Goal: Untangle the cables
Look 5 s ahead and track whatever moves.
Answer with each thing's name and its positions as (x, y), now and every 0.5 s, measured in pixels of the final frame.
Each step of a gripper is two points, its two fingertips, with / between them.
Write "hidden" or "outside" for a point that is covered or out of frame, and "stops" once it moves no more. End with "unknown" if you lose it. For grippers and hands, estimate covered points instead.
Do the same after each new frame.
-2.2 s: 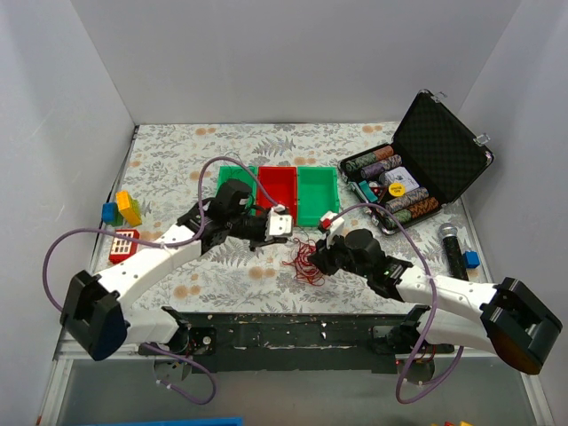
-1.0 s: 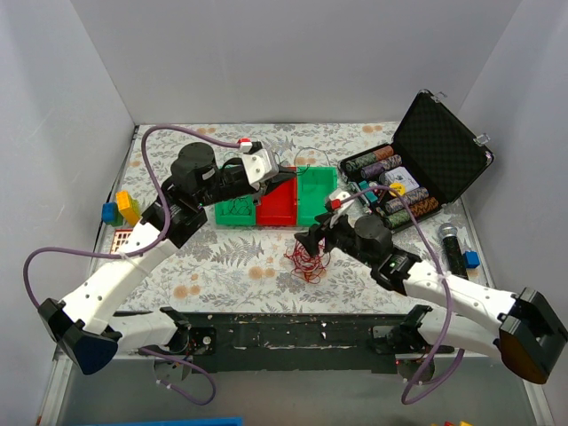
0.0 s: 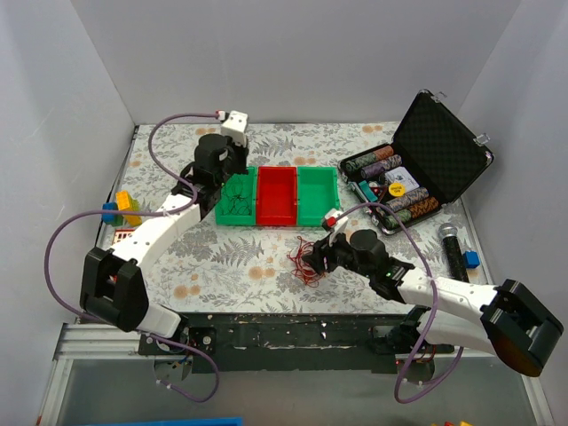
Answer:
red cable: (305, 262) (305, 262) (305, 262) (305, 262) (307, 262) (310, 264) (310, 264) (306, 256) (304, 249) (313, 235) (331, 194)
red cable: (307, 264) (307, 264) (307, 264) (307, 264) (308, 264) (311, 264) (311, 264) (307, 262) (302, 263) (307, 259) (314, 251)
robot's left gripper: (249, 149)/(250, 150) (232, 174)/(233, 175) (236, 188)/(239, 189) (230, 184)/(252, 191) (275, 200)/(287, 221) (300, 237)/(307, 251) (303, 236)/(310, 248) (303, 238)/(303, 239) (305, 218)/(306, 219) (324, 199)/(324, 201) (341, 128)/(342, 131)
robot's right gripper: (302, 256)/(312, 245) (304, 254)/(315, 245) (307, 253)/(318, 244) (307, 253)/(319, 244) (313, 243)/(326, 235) (326, 241)/(339, 234) (326, 242)/(339, 235) (323, 246)/(336, 238) (310, 235)/(327, 224) (300, 235)/(316, 221) (298, 251)/(310, 240)

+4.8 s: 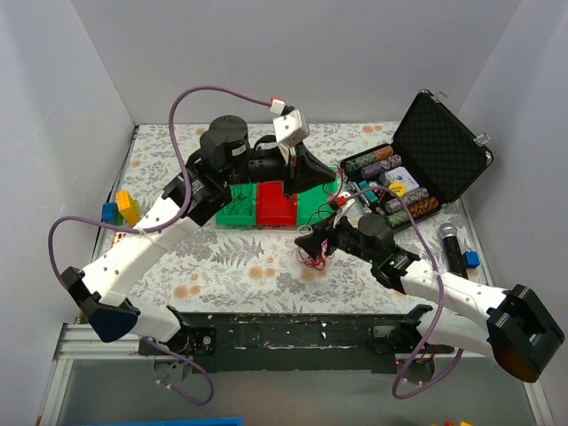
red cable: (323, 224) (333, 166) (320, 131) (308, 120) (311, 130) (313, 137) (285, 114) (278, 119) (287, 114) (296, 122) (296, 142)
robot's left gripper: (336, 174)/(336, 176) (332, 82)/(334, 85) (303, 5)/(305, 9) outside (288, 27)/(292, 30) (281, 24)/(284, 26) (256, 10)/(259, 11) (260, 34)/(262, 36) outside (274, 28)/(277, 30) (282, 78)/(284, 80)
robot's right gripper: (295, 240)/(309, 227) (299, 257)/(311, 247) (299, 260)/(311, 251) (301, 258)/(313, 248) (302, 231)/(314, 218) (302, 235)/(315, 223) (306, 237)/(319, 226) (308, 238)/(321, 227) (308, 239)/(322, 228) (310, 242)/(324, 231) (311, 244)/(325, 234)

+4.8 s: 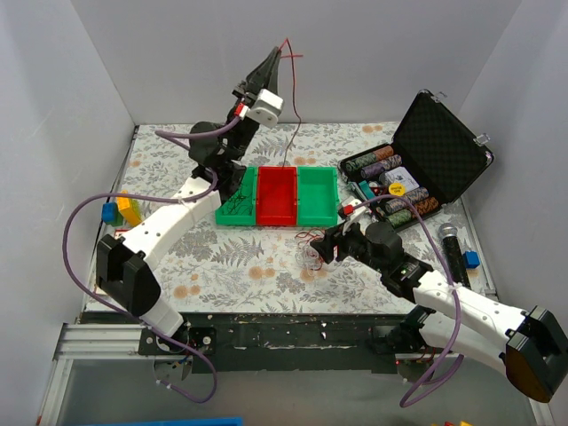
red cable: (290, 133) (308, 158) (284, 153) (289, 166) (296, 180) (297, 188) stops
robot's left gripper: (277, 47)/(280, 49) (276, 110)/(278, 112) (244, 112)/(245, 113) (235, 131)/(237, 132) (273, 169)/(274, 171) (267, 182)/(268, 184) (279, 174)/(280, 176) (279, 185)/(280, 186) (273, 192)/(274, 193) stops
robot's right gripper: (311, 242)/(324, 231) (313, 244)/(326, 233) (314, 242)/(328, 233) (315, 241)/(328, 232) (317, 239)/(331, 231) (321, 236)/(335, 228) (324, 231)/(340, 224) (320, 197)/(338, 193) (317, 175)/(338, 170) (319, 172)/(333, 167) (315, 171)/(327, 167)

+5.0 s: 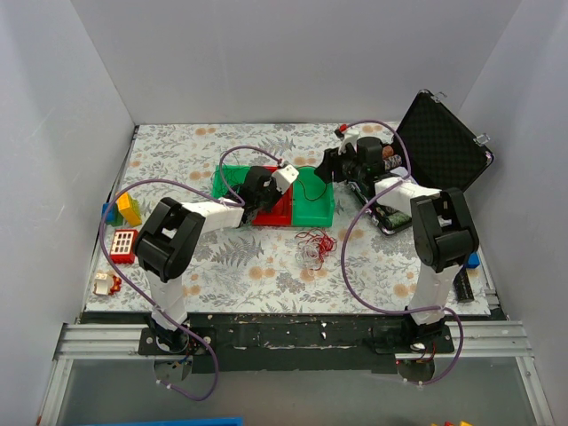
red cable: (297, 188) (297, 189) (296, 191) (293, 192) (293, 192) (296, 188) (283, 181) (275, 182) stops
robot's left gripper: (272, 195)/(274, 196) (272, 195)/(274, 197) (268, 170)/(278, 177) (257, 162)/(269, 171) (286, 186)/(291, 198) (291, 189)/(292, 191) (274, 177)/(275, 178) (260, 186)/(261, 187) (260, 191)/(261, 193) (260, 193)/(260, 194) (259, 197)/(260, 198)
robot's right gripper: (315, 171)/(326, 167) (311, 174)/(315, 173) (307, 172)/(307, 172) (304, 187)/(310, 183) (315, 186)/(321, 184) (318, 188)/(321, 187) (316, 191)/(321, 189) (304, 175)/(313, 171) (287, 161)/(295, 158) (279, 166)/(282, 165) (279, 163)/(288, 158)

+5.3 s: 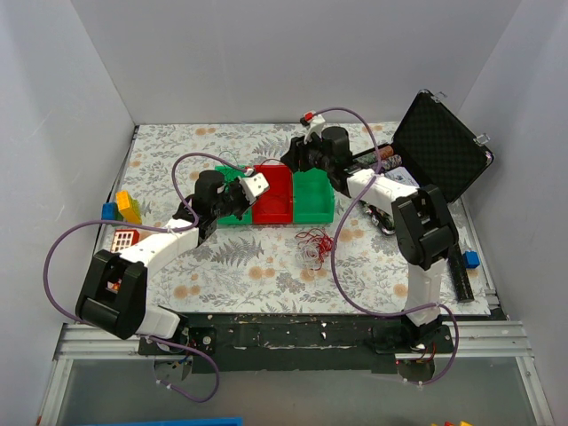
white cable: (310, 254) (310, 254) (310, 254) (310, 254) (310, 254) (310, 254) (310, 254) (310, 254) (311, 253) (318, 241) (331, 205)
robot's left gripper: (259, 196)/(260, 198) (259, 196)/(260, 198) (258, 189)/(258, 191) (261, 175)/(262, 176) (273, 186)/(274, 187) (265, 182)/(277, 199) (279, 188)/(288, 219) (304, 245)/(303, 263) (311, 248)/(311, 256) (313, 243)/(313, 245) (328, 190)/(328, 193)
robot's right gripper: (281, 159)/(291, 155) (280, 168)/(284, 165) (277, 185)/(277, 185) (275, 191)/(283, 187) (295, 214)/(306, 208) (312, 208)/(324, 203) (323, 221)/(336, 217) (330, 230)/(340, 226) (328, 238)/(335, 235) (323, 247)/(328, 245) (325, 249)/(328, 248)

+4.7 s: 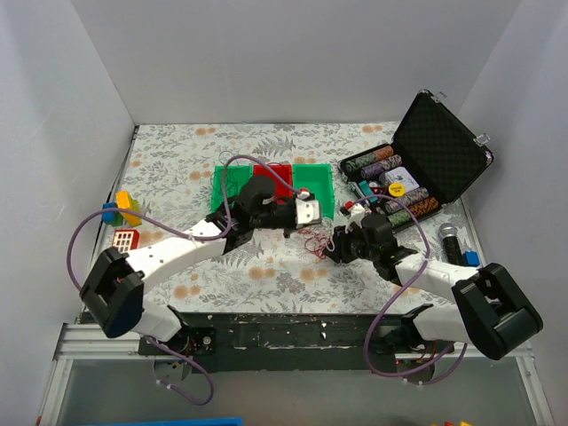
white cable: (321, 236) (337, 185) (334, 169) (321, 175) (310, 180) (304, 180) (309, 180) (315, 194) (312, 221) stops
robot's left gripper: (322, 221)/(322, 223) (330, 171)/(330, 174) (323, 160)/(324, 161) (305, 177)/(306, 178) (304, 171)/(305, 172) (297, 168)/(299, 169) (302, 167)/(303, 168) (318, 165)/(320, 168) (316, 175)/(319, 183) (305, 225)/(306, 234) (311, 218)/(311, 226)
robot's right gripper: (323, 250)/(328, 248) (326, 249)/(328, 248) (330, 247)/(331, 246) (340, 241)/(342, 241) (342, 243)/(343, 243) (342, 244)/(343, 243) (343, 243)/(343, 242) (339, 231)/(352, 226) (336, 215)/(351, 209) (338, 216)/(352, 211) (337, 220)/(350, 215)

